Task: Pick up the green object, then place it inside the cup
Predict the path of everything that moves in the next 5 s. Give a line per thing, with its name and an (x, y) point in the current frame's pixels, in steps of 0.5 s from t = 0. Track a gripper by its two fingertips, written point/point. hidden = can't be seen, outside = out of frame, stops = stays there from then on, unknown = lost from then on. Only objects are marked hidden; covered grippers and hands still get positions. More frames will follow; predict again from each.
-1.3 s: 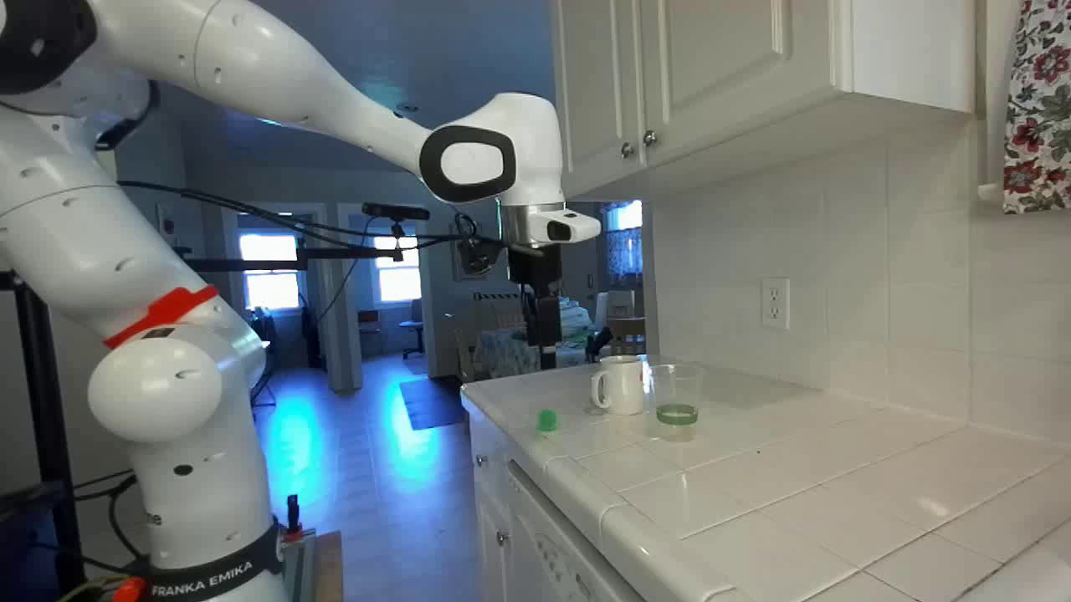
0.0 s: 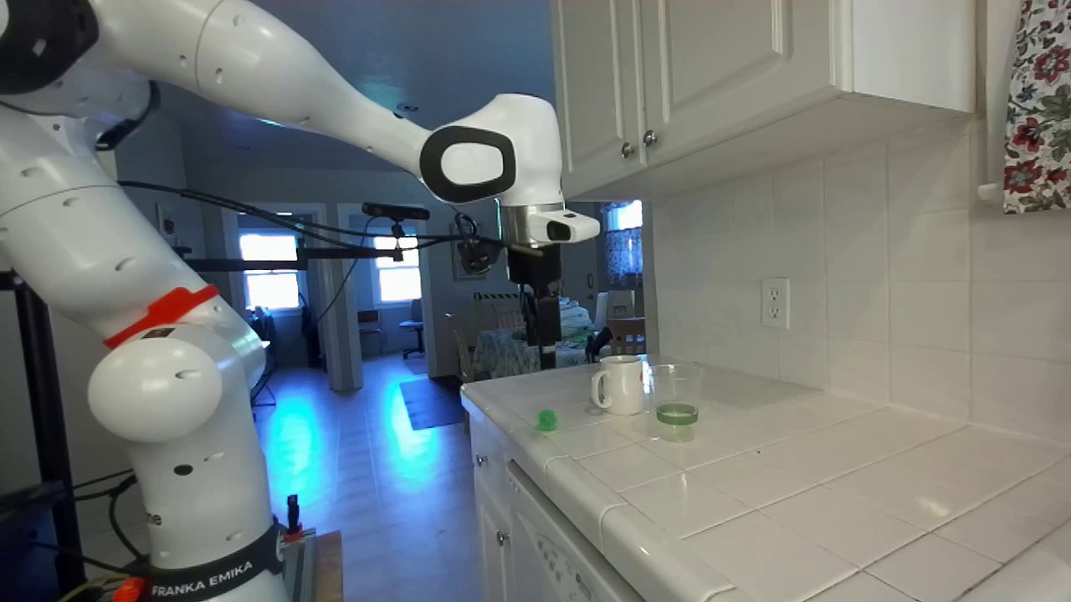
gripper: (549, 368)/(536, 347) (563, 390)/(536, 368) (574, 404)/(543, 381) (575, 412)/(545, 388) (571, 413)/(542, 386) (555, 420)/(529, 389) (552, 432)/(530, 409) (552, 429)/(543, 421) (550, 427)/(542, 421) (561, 428)/(535, 409) (564, 422)/(552, 415)

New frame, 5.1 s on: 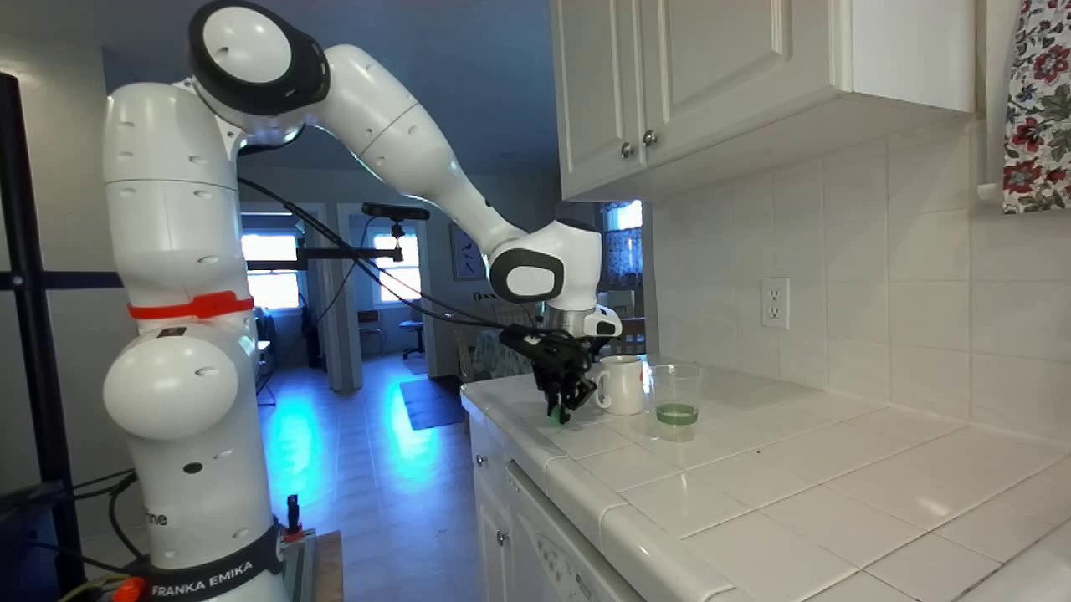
small green object: (557, 413) (549, 394) (546, 365) (566, 346) (592, 336) (621, 331) (650, 325) (664, 339) (670, 346) (673, 371) (674, 420)
gripper: (564, 421)/(553, 415) (555, 402)/(544, 397) (554, 371)/(544, 368) (576, 349)/(566, 347) (602, 337)/(590, 336) (633, 324)/(620, 324) (664, 328)/(650, 327) (677, 347)/(663, 345) (683, 354)/(669, 352) (690, 355)/(668, 353) (695, 342)/(650, 335)

